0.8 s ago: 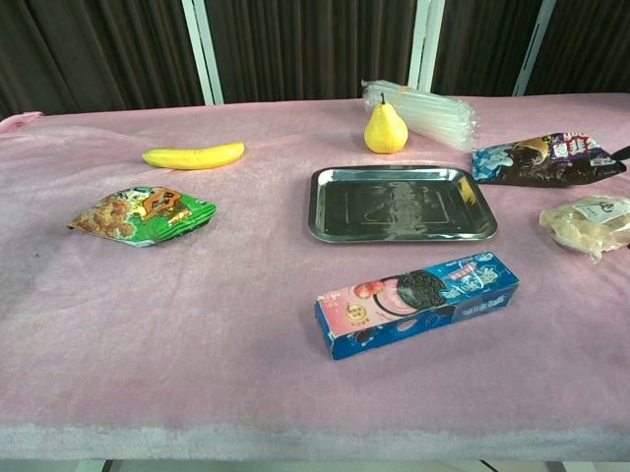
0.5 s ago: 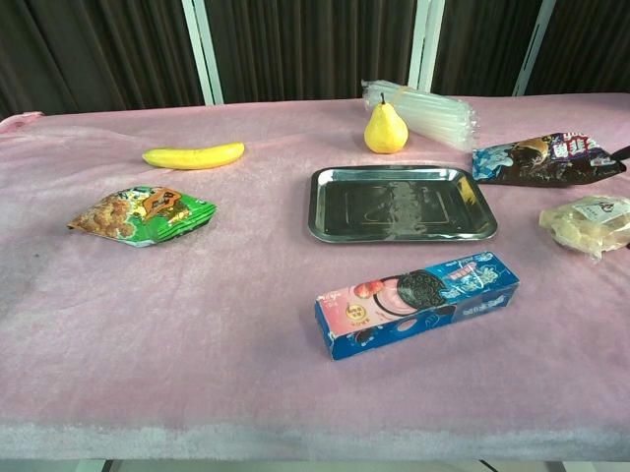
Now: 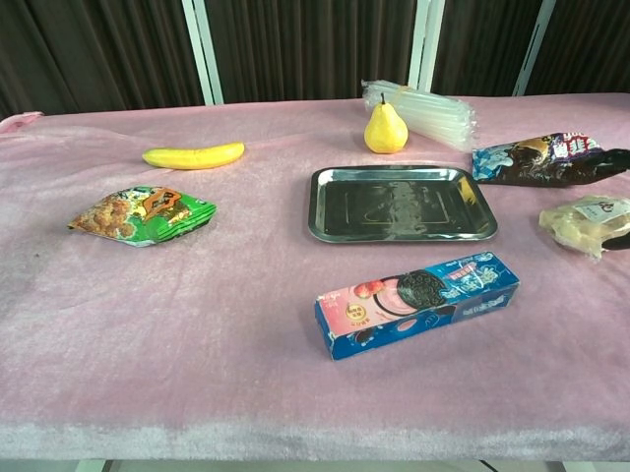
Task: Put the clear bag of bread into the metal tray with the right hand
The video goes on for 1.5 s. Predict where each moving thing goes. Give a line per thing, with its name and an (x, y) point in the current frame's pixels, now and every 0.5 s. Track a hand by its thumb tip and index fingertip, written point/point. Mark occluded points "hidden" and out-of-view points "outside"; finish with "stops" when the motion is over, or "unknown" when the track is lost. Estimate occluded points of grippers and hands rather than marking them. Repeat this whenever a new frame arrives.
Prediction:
clear bag of bread: (592, 225) (585, 228) (558, 169) (428, 170)
right robot hand: (602, 245)/(594, 162) (558, 240)/(553, 194) (528, 165)/(529, 129) (457, 152)/(453, 69)

